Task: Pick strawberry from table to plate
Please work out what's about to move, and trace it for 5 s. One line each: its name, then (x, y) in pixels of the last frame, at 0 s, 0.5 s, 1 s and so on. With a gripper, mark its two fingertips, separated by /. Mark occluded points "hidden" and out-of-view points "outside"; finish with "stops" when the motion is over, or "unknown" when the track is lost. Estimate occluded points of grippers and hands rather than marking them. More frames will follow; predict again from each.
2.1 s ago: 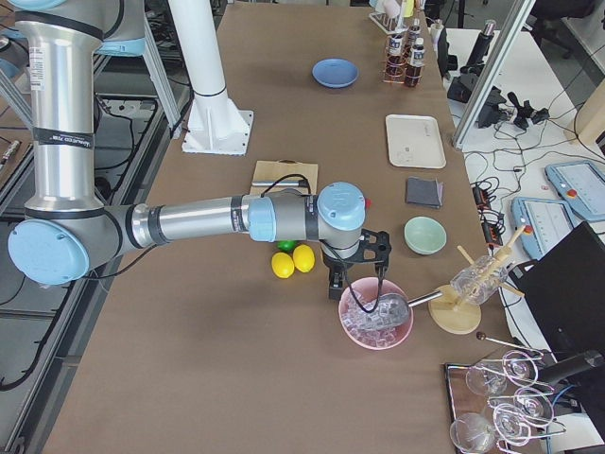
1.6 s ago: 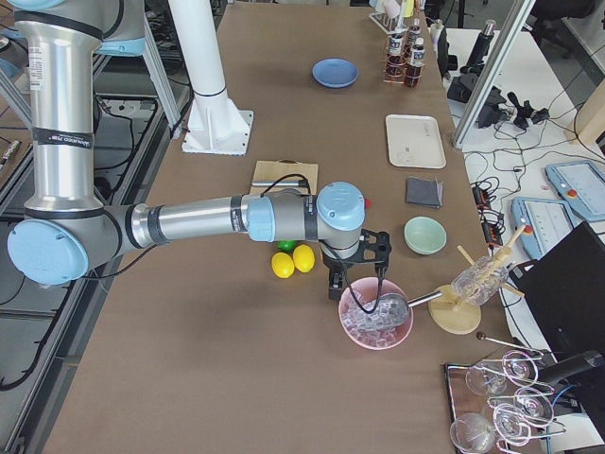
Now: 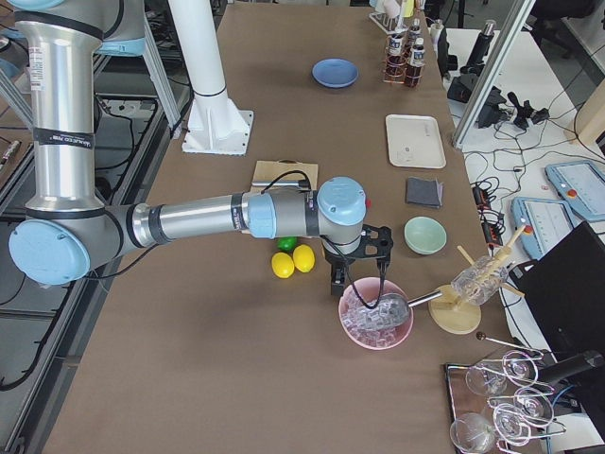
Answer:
robot's left gripper: outside outside outside outside outside outside outside (351, 2)/(347, 8) (347, 27)/(344, 32) (343, 51)/(340, 57) (343, 57)/(340, 63)
robot's right gripper: (342, 255)/(339, 289) (342, 255)/(339, 289) (341, 256)/(338, 289) (341, 256)/(338, 289) (341, 256)/(338, 289) (343, 254)/(340, 287) (350, 242)/(349, 275) (360, 222)/(360, 253) (361, 209)/(362, 237) stops

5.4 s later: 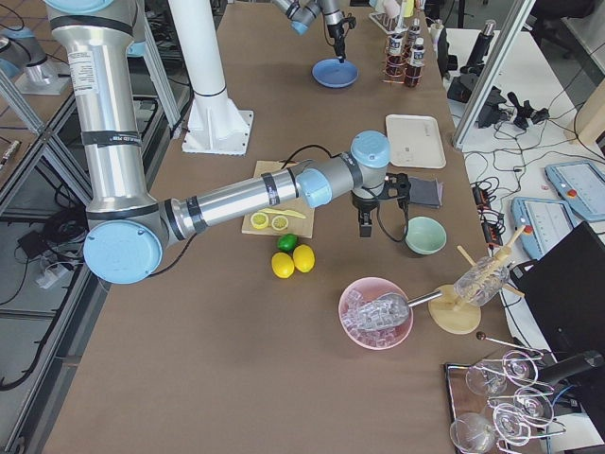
blue plate: (335, 73) (333, 74) (334, 75) (340, 74) (345, 75) (332, 98) (318, 120) (311, 133) stops
robot's left gripper: (342, 61)/(340, 65) (339, 66)/(338, 67) (337, 62)/(337, 63) (348, 53)/(348, 53) (346, 68)/(347, 68) (337, 91)/(337, 92) (318, 113)/(318, 113) (312, 121)/(312, 122) stops
robot's right gripper: (363, 205)/(364, 233) (363, 204)/(364, 232) (366, 201)/(366, 228) (370, 191)/(370, 218) (373, 181)/(373, 204) (376, 178)/(377, 200) (375, 190)/(378, 210) (370, 188)/(372, 209) (369, 187)/(370, 207) (369, 192)/(371, 211) (368, 193)/(369, 212)

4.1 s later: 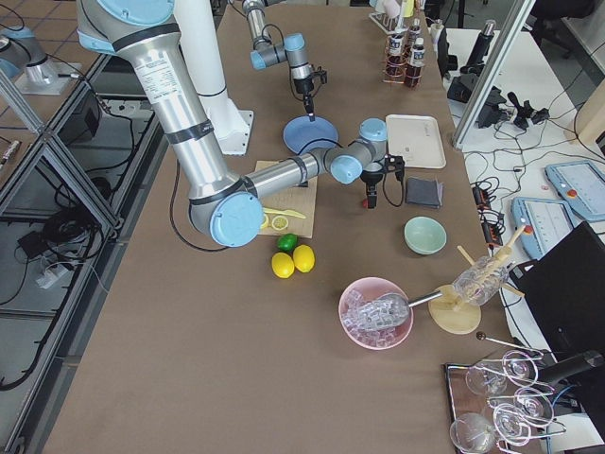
small red strawberry: (366, 203) (366, 203) (366, 203) (366, 203) (366, 203) hidden hidden hidden hidden (318, 128) (316, 132)
robot's left gripper: (312, 122)/(312, 122) (313, 121)/(313, 121) (315, 117)/(314, 121) (315, 113)/(314, 120) (317, 111)/(316, 117) (334, 95)/(332, 102) (349, 80)/(343, 88) (351, 64)/(345, 72) (343, 47)/(336, 53) (340, 33)/(333, 40) (344, 15)/(336, 24)
robot's right gripper: (369, 188)/(371, 207) (369, 193)/(370, 212) (367, 193)/(369, 212) (365, 193)/(366, 211) (368, 199)/(368, 206) (374, 183)/(375, 190) (362, 164)/(362, 171) (341, 139)/(340, 145) (322, 123)/(322, 129) (318, 125)/(318, 130) (317, 132)/(317, 137)

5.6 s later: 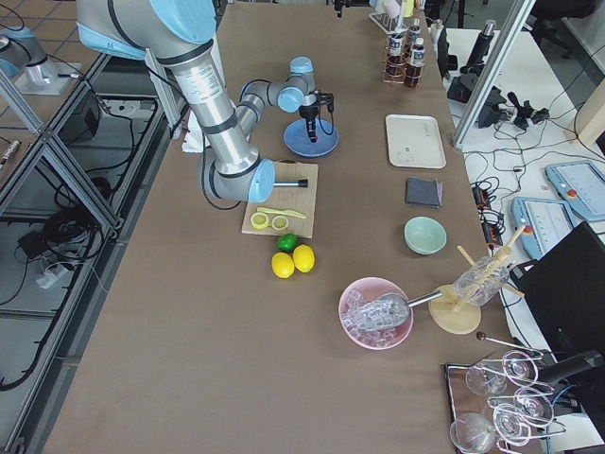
robot's left gripper: (346, 9)/(339, 18) (347, 8)/(339, 17) (347, 7)/(340, 16) outside/(340, 4) outside outside outside outside stops
robot's right gripper: (313, 137)/(313, 141) (311, 132)/(311, 142) (320, 120)/(320, 135) (343, 140)/(347, 157) (360, 191)/(367, 213) (356, 243)/(360, 274) (345, 276)/(346, 311) (339, 290)/(339, 325) stops

